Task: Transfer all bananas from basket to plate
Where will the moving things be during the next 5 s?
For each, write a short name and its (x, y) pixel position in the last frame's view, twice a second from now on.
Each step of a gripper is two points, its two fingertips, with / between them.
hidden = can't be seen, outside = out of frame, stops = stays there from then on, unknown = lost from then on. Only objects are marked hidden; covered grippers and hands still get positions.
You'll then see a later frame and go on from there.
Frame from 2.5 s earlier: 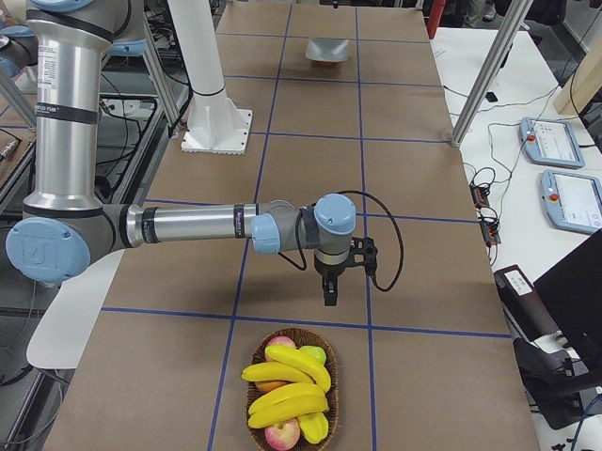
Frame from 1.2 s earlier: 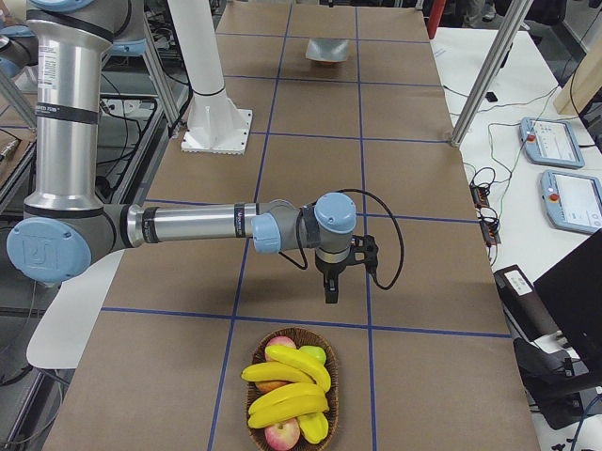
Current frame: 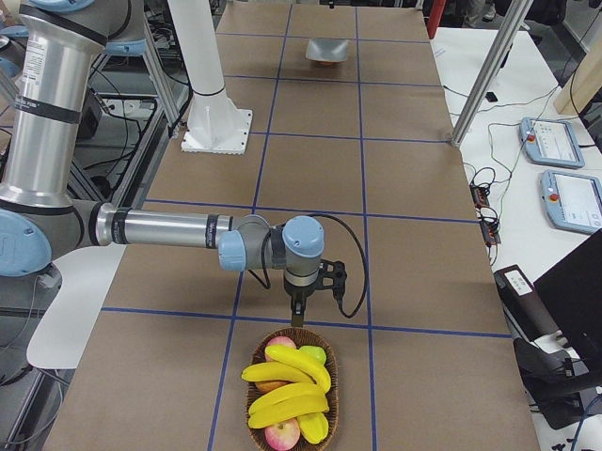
curved yellow banana: (303, 364) (303, 364) (303, 364) (303, 364) (303, 364) (310, 361) (317, 358) (335, 331) (366, 273) (376, 219) (366, 169)
robot's left gripper: outside/(331, 7) (334, 0)/(331, 7) (334, 0)/(331, 7) (334, 0)/(331, 7) (334, 0)/(331, 7) (334, 0)/(331, 7) (334, 0)/(331, 7) (334, 0)/(331, 7) (345, 3)/(343, 9) (359, 22)/(361, 26) (362, 48)/(368, 51)
robot's right gripper: (300, 289)/(299, 320) (285, 317)/(280, 347) (291, 327)/(284, 356) (294, 333)/(287, 362) (292, 338)/(285, 365) (289, 346)/(285, 362) (295, 344)/(292, 357) (314, 329)/(311, 343) (350, 274)/(349, 287) (363, 197)/(362, 208) (351, 136)/(350, 145)

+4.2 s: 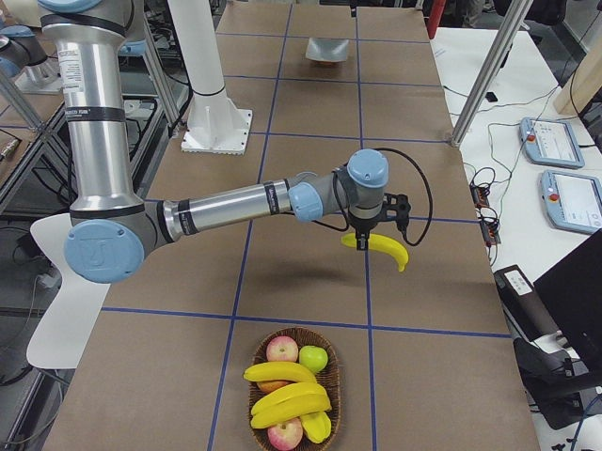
curved yellow banana: (381, 245) (371, 195) (362, 145) (357, 116) (356, 105) (355, 95) (354, 90) (353, 87) (351, 84) (335, 75) (331, 63)
robot's left gripper: (353, 10)/(352, 16) (361, 37)/(364, 40) (364, 57)/(371, 59) (365, 74)/(375, 73) (359, 86)/(371, 80) (356, 89)/(369, 83) (353, 91)/(366, 86) (354, 93)/(362, 90) (354, 93)/(360, 90) (348, 84)/(353, 81) (340, 65)/(343, 63)
robot's right gripper: (361, 236)/(361, 248) (357, 164)/(357, 174) (345, 121)/(344, 131) (337, 103)/(336, 113) (330, 92)/(330, 102) (331, 85)/(331, 95) (335, 82)/(335, 92) (334, 79)/(334, 89) (331, 74)/(332, 94) (329, 94)/(331, 120) (336, 122)/(336, 147)

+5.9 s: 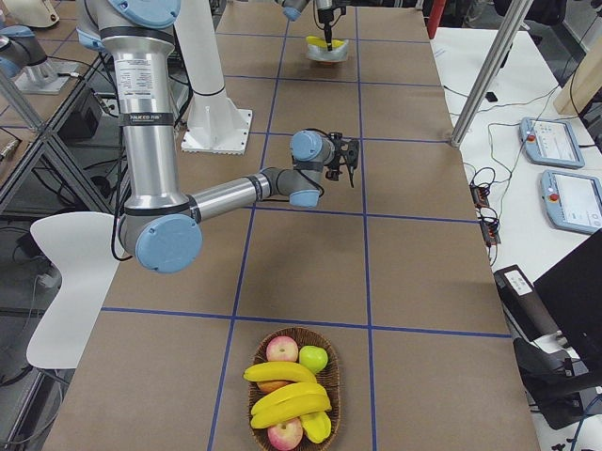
robot's left gripper: (330, 47)/(330, 49) (331, 48)/(330, 50) (333, 44)/(332, 50) (337, 35)/(336, 40) (341, 26)/(339, 31) (344, 21)/(340, 28) stops
robot's right gripper: (343, 146)/(341, 172) (344, 147)/(342, 173) (344, 148)/(342, 173) (345, 155)/(342, 180) (343, 189)/(342, 215) (346, 242)/(346, 272) (335, 284)/(338, 316) (319, 327)/(325, 362) (299, 364)/(308, 402) (288, 382)/(299, 420) (284, 389)/(293, 427)

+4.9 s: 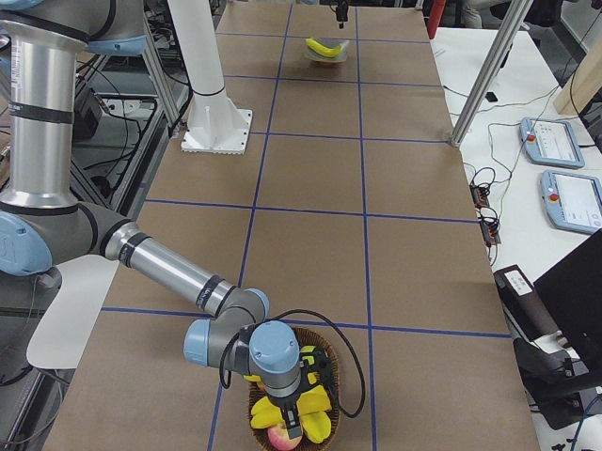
straighter yellow banana: (291, 410) (294, 407) (298, 404) (304, 396) (319, 365) (349, 300) (364, 224) (367, 167) (360, 139) (353, 110) (349, 97)
robot's left gripper: (344, 20)/(340, 27) (344, 21)/(340, 27) (345, 21)/(340, 27) (345, 20)/(341, 27) (345, 21)/(341, 27) (354, 22)/(354, 28) (366, 27)/(369, 28) (366, 44)/(371, 43) (361, 59)/(370, 56) (355, 72)/(366, 67) (354, 81)/(367, 76)
robot's right gripper: (284, 388)/(294, 426) (283, 393)/(291, 428) (285, 401)/(290, 421) (298, 388)/(303, 405) (310, 364)/(315, 380) (342, 301)/(346, 316) (367, 217)/(370, 230) (361, 144)/(363, 155) (346, 117)/(347, 128) (339, 98)/(340, 109) (335, 91)/(335, 102)

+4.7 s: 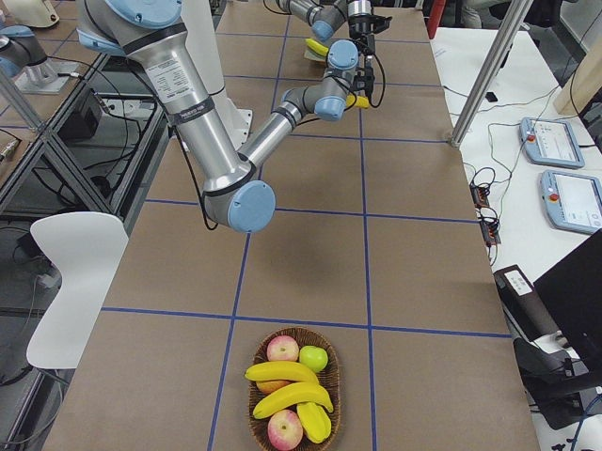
straighter yellow banana: (351, 101) (348, 95) (346, 91) (344, 89) (342, 87) (340, 79) (339, 67) (337, 55) (337, 46) (338, 37) (338, 32)
robot's left gripper: (355, 74)/(367, 69) (353, 83)/(366, 77) (349, 87)/(361, 82) (346, 91)/(358, 86) (347, 94)/(355, 91) (348, 94)/(354, 92) (346, 88)/(352, 86) (346, 60)/(349, 59) (340, 40)/(341, 40) (343, 34)/(343, 35) (343, 35)/(343, 37)
robot's right gripper: (338, 96)/(338, 106) (334, 89)/(334, 100) (335, 84)/(335, 95) (335, 83)/(335, 94) (335, 83)/(335, 93) (335, 77)/(337, 99) (335, 90)/(337, 116) (341, 122)/(340, 147) (345, 147)/(343, 173) (348, 157)/(346, 183) (349, 162)/(346, 188)

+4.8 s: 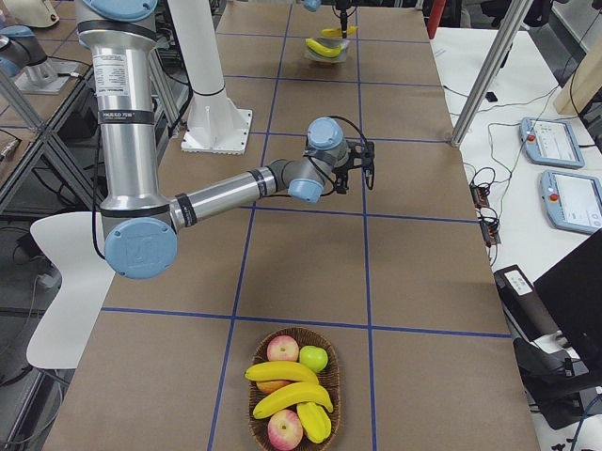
straighter yellow banana: (339, 32) (337, 33) (336, 33) (334, 35) (331, 39) (329, 43) (327, 48) stops
robot's right gripper: (349, 161)/(346, 187) (348, 163)/(346, 189) (348, 163)/(346, 189) (348, 162)/(345, 188) (348, 161)/(345, 187) (348, 160)/(346, 187) (346, 182)/(345, 210) (335, 238)/(336, 269) (320, 304)/(323, 338) (316, 329)/(321, 365) (305, 342)/(301, 378)

